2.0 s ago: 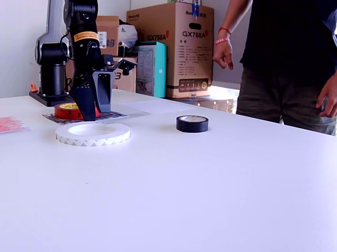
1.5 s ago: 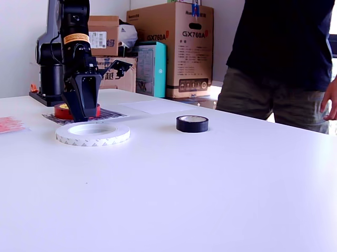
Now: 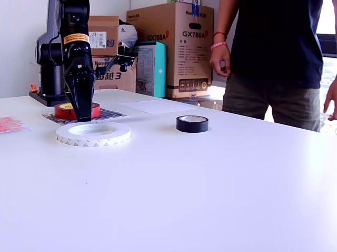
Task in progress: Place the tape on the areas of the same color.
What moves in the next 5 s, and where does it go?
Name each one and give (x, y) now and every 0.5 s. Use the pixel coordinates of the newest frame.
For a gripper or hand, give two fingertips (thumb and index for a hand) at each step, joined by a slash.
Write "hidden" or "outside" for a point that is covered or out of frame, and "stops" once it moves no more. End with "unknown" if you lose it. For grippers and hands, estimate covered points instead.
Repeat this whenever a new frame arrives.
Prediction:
white tape roll: (93, 134) (93, 134) (93, 134) (93, 136) (93, 139) (91, 129) (84, 107) (96, 115) (115, 137) stops
black robot gripper: (84, 122)/(86, 117) (87, 123)/(89, 117) (88, 123)/(90, 118) (88, 125)/(89, 119) (88, 126)/(90, 120) (85, 124)/(87, 119) (77, 121)/(80, 117) (78, 115)/(80, 111) (88, 102)/(90, 99) (122, 61)/(123, 58) (153, 37)/(155, 35)
hand on the left: (229, 75)/(224, 76) (221, 75)/(219, 77) (217, 73)/(215, 77) (216, 72)/(215, 76) (216, 73)/(215, 76) outside outside outside outside outside (224, 68)/(223, 72)
hand on the right: (324, 112)/(329, 119) (310, 105)/(314, 113) (299, 101)/(303, 110) (298, 102)/(302, 110) (300, 103)/(303, 111) (299, 103)/(302, 111) (296, 103)/(299, 112) (295, 105)/(298, 113) (297, 108)/(299, 115) (301, 107)/(303, 115) (304, 106)/(307, 113)

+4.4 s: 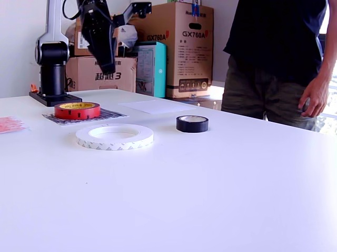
black robot gripper: (108, 74)/(110, 71) (148, 40)/(150, 38) (133, 64)/(139, 62) (119, 86)/(128, 85) (121, 94)/(130, 92) (118, 108)/(130, 104) (116, 123)/(129, 116) (113, 132)/(129, 124) (112, 135)/(128, 124) (110, 138)/(127, 125) (117, 137)/(132, 126)
hand on the right: (300, 108)/(302, 115) (304, 106)/(307, 114) (302, 105)/(305, 113) (303, 105)/(306, 113) (306, 106)/(309, 114) stops

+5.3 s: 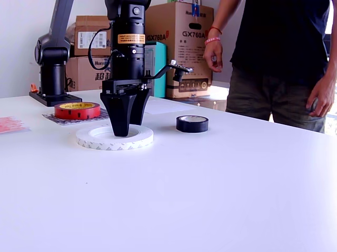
white tape roll: (115, 137) (114, 137) (119, 129) (145, 101) (172, 82) (171, 83) (157, 93) (151, 101) (147, 105) stops
black robot gripper: (121, 137)/(135, 127) (124, 135)/(133, 128) (127, 127)/(135, 123) (151, 100)/(157, 98) (173, 81)/(176, 79) (170, 82)/(171, 81) (156, 91)/(154, 90) (149, 100)/(147, 98) (145, 104)/(142, 103) (145, 104)/(143, 103) (148, 104)/(143, 100)
hand on the left: (221, 68)/(220, 72) (221, 68)/(220, 72) (223, 68)/(221, 72) (228, 69)/(227, 72) (228, 70)/(227, 73) (228, 77)/(225, 81) (242, 79)/(240, 85) (263, 77)/(261, 82) (276, 76)/(275, 80) (279, 76)/(277, 81) (280, 76)/(278, 80)
hand on the right: (308, 108)/(311, 115) (308, 108)/(310, 115) (309, 108)/(312, 115) (314, 109)/(317, 116) (314, 105)/(317, 112) (311, 95)/(315, 101) (314, 93)/(318, 100) outside outside outside outside

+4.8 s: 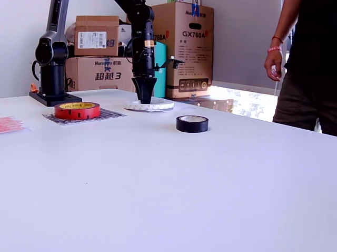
black robot gripper: (146, 104)/(144, 102) (152, 101)/(147, 98) (157, 84)/(153, 84) (162, 66)/(159, 67) (134, 66)/(140, 67) (100, 62)/(109, 63) (78, 78)/(88, 80) (79, 85)/(88, 86) (81, 92)/(87, 92) (82, 97)/(87, 97) (83, 100)/(88, 100)

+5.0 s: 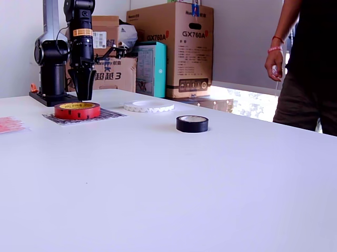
red tape roll: (77, 111) (77, 111) (78, 111) (78, 112) (82, 113) (82, 114) (80, 114) (65, 92) (33, 84) (6, 98) (0, 112)
black robot gripper: (83, 100)/(88, 100) (84, 104)/(89, 103) (85, 105)/(90, 104) (87, 107)/(92, 105) (88, 107)/(92, 106) (86, 108)/(90, 106) (84, 108)/(87, 107) (71, 88)/(77, 88) (43, 81)/(50, 81) (15, 94)/(22, 95) (6, 106)/(13, 108)

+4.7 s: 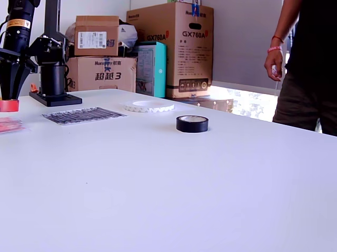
red tape roll: (0, 106) (0, 116) (0, 122) stops
black robot gripper: (6, 101)/(13, 103) (6, 110)/(13, 111) (7, 113)/(15, 115) (8, 95)/(22, 101) (54, 83)/(65, 86) (130, 74)/(132, 72) (177, 95)/(172, 96) (188, 98)/(182, 100) (186, 109)/(180, 109) (183, 121)/(178, 118) (189, 117)/(183, 115)
hand on the left: (281, 77)/(280, 81) (281, 77)/(280, 81) (281, 77)/(280, 81) (279, 77)/(278, 81) (266, 77)/(264, 81) (244, 77)/(242, 80) outside outside outside (262, 72)/(261, 78) (269, 73)/(268, 78)
hand on the right: outside outside outside outside outside (325, 99)/(328, 106) (330, 87)/(333, 93) outside outside (315, 82)/(317, 91) outside

